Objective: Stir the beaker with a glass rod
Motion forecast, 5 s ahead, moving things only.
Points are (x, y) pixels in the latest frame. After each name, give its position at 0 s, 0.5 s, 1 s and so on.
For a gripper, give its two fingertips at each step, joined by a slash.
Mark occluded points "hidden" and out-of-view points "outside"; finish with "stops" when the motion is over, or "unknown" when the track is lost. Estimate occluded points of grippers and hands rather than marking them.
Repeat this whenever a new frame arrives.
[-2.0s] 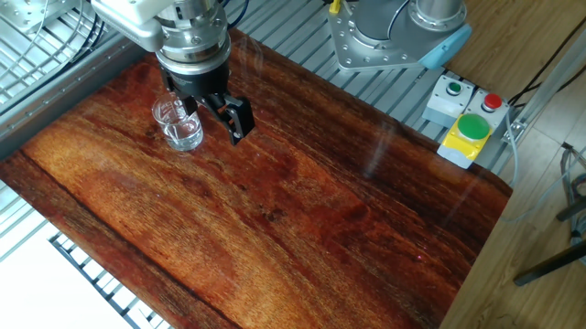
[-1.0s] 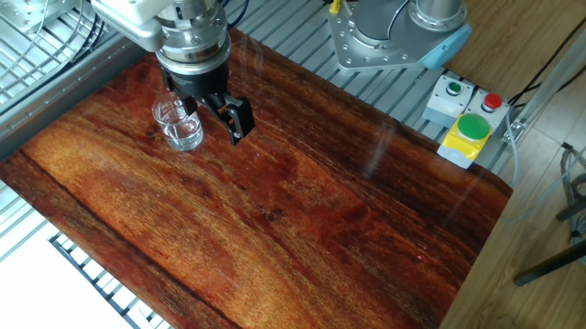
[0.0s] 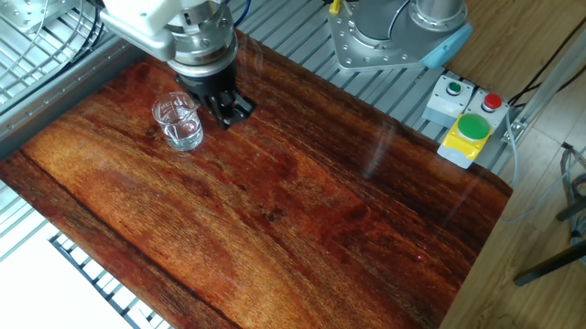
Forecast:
gripper: (223, 122)/(223, 122) (213, 118)/(213, 117) (194, 109)/(193, 109) (164, 109)/(163, 109) (158, 109)/(158, 109) (157, 104)/(156, 104) (163, 93)/(163, 93) (166, 82)/(165, 82) (170, 88)/(170, 88) (187, 88)/(186, 88) (185, 83)/(180, 86)

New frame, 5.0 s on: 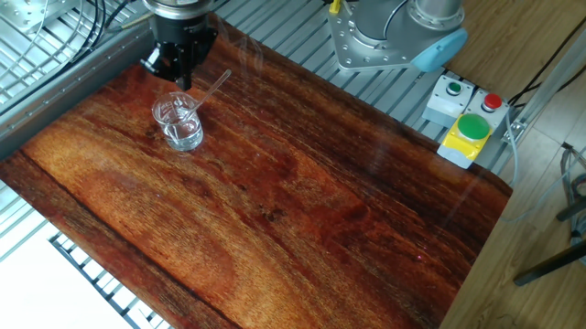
gripper: (185, 82)/(179, 86) (201, 84)/(187, 97) (208, 84)/(196, 99) (205, 86)/(194, 100) (198, 86)/(188, 101) (206, 78)/(198, 93) (216, 80)/(208, 95) (221, 82)/(213, 96) (223, 81)/(215, 95) (220, 75)/(213, 91) (216, 71)/(207, 86)

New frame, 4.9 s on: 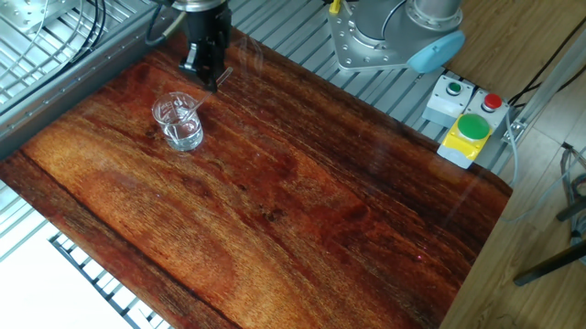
gripper: (218, 72)/(209, 88) (212, 68)/(201, 82) (212, 65)/(196, 76) (216, 63)/(196, 69) (224, 63)/(203, 65) (230, 65)/(209, 66) (231, 69)/(210, 69) (230, 73)/(208, 73) (228, 76)/(206, 76) (225, 80)/(203, 79) (224, 83)/(202, 82)

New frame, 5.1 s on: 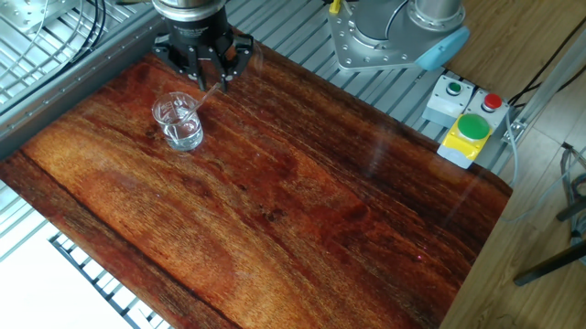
glass beaker with water: (179, 122) (179, 122) (179, 122) (179, 122) (179, 122) (179, 122) (179, 122) (179, 122) (179, 122) (179, 122) (190, 113)
glass stirring rod: (202, 100) (202, 100) (202, 100) (202, 100) (202, 100) (201, 100) (200, 100) (195, 99) (187, 99) (189, 97) (191, 93)
gripper: (224, 83)/(201, 83) (224, 86)/(202, 85) (225, 89)/(202, 86) (219, 92)/(197, 89) (215, 93)/(194, 89) (213, 94)/(191, 89) (214, 102)/(195, 97) (206, 103)/(187, 98) (198, 101)/(190, 99) (196, 99)/(193, 98) (192, 94)/(192, 94)

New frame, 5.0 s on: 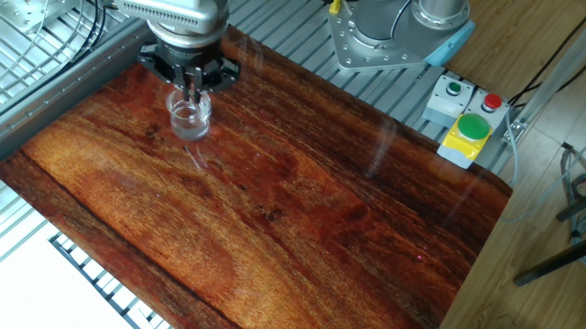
glass stirring rod: (191, 93) (187, 91) (183, 88) (190, 84) (196, 78) (198, 75) stops
gripper: (193, 95)/(192, 94) (178, 87)/(177, 87) (179, 87)/(178, 87) (190, 85)/(190, 85) (198, 75)/(197, 75) (196, 68)/(196, 68) (199, 70)/(198, 70) stops

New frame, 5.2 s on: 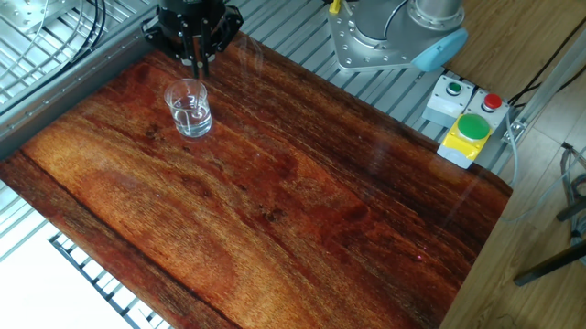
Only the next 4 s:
glass stirring rod: (200, 72) (201, 64) (201, 58) (201, 59) (202, 61) (205, 64) (210, 66) stops
gripper: (200, 70)/(199, 70) (200, 63)/(199, 63) (201, 55)/(200, 55) (201, 56)/(200, 57) (203, 59)/(202, 59) (207, 61)/(206, 61) (212, 63)/(211, 63) stops

